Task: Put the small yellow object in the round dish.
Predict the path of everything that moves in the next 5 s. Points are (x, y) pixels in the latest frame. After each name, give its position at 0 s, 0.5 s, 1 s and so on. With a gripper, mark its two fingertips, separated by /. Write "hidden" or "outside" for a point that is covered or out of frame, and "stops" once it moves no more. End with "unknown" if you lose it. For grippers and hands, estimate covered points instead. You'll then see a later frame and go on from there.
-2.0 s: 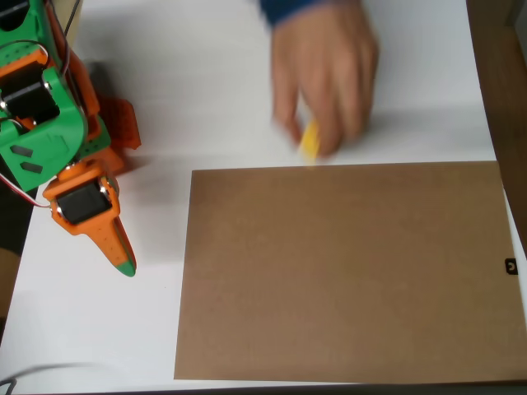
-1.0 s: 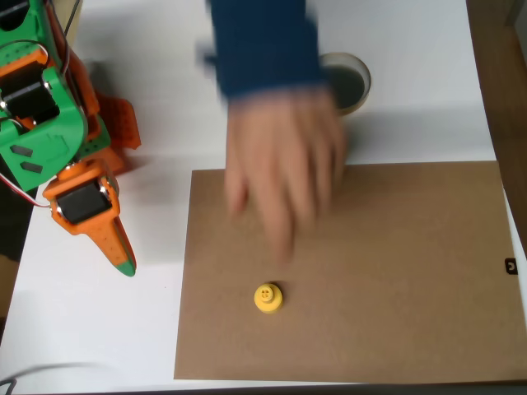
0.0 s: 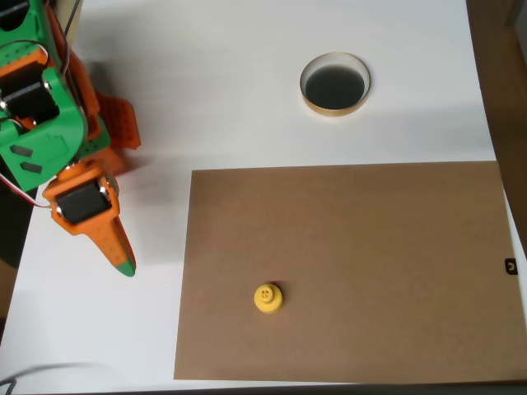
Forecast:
gripper: (132, 273)/(132, 273) (133, 275)/(133, 275) (113, 281)/(113, 281) (94, 308)/(94, 318) (111, 332)/(112, 351) (166, 321)/(185, 347) (198, 312)/(241, 351) (238, 298)/(287, 332) (244, 299)/(289, 334) (257, 287)/(289, 310) (258, 287)/(289, 309)

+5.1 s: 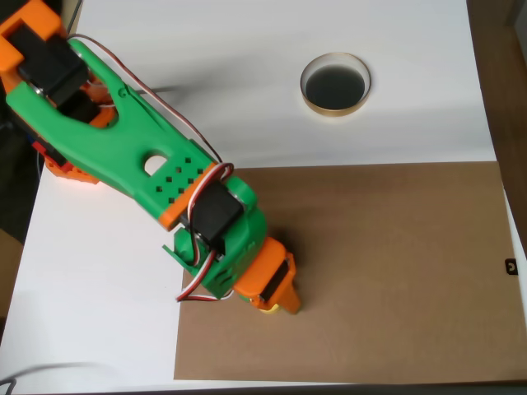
small yellow peg: (268, 298) (268, 298) (272, 278) (299, 210) (316, 130) (317, 70) (326, 73) (335, 83) stops
gripper: (259, 288)/(287, 307) (257, 293)/(271, 303) (254, 279)/(268, 287) (292, 209)/(310, 211) (310, 120)/(326, 115) (305, 78)/(319, 71) (318, 74)/(332, 66) (322, 81)/(352, 66) (301, 107)/(334, 91) (240, 197)/(279, 188) (147, 322)/(177, 342)

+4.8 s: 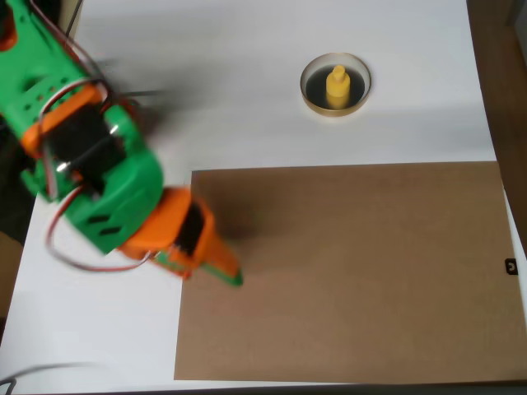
gripper: (195, 275)/(233, 280) (90, 356)/(101, 389) (58, 344)/(46, 378) (73, 311)/(60, 342) (80, 297)/(75, 305) (73, 293)/(73, 293) stops

